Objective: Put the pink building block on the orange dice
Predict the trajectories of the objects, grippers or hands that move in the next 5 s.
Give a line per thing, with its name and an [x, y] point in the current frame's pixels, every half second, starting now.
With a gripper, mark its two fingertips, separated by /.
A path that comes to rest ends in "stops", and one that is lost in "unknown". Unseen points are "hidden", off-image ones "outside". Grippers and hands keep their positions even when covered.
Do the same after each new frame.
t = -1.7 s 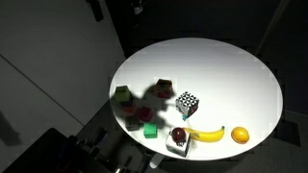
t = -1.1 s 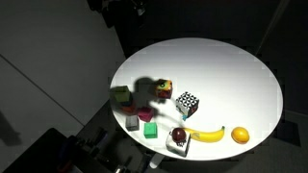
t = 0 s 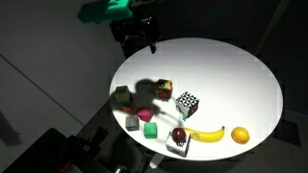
gripper: [154, 53]/[132, 52] [151, 58]/[130, 57] [151, 59]/[130, 57] [150, 69]/[129, 67] [150, 80]/[131, 77] [151, 88]/[133, 84] [150, 98]/[133, 93] [150, 107]/[135, 102] [152, 112]/[137, 106] [154, 113]/[139, 107] [153, 114]/[142, 110]

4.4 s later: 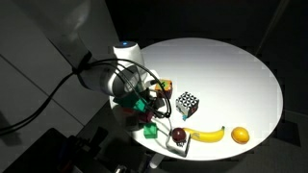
pink block: [145, 114] [145, 115] [148, 114] [150, 107] [153, 99] [157, 91] [161, 82] stops
gripper: [154, 112]/[139, 107] [153, 114]/[141, 110] [154, 112]/[145, 109] [156, 106]/[146, 103] [160, 94]/[150, 92] [165, 84]/[155, 83] [168, 78]/[158, 78] [167, 77]/[158, 77] [169, 79]/[157, 78] [169, 77]/[154, 77] [167, 74]/[151, 72]

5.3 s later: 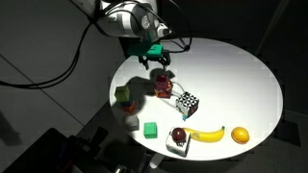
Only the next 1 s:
gripper: [164, 71]/[148, 70] [158, 70]/[142, 69] [151, 71]/[133, 70]

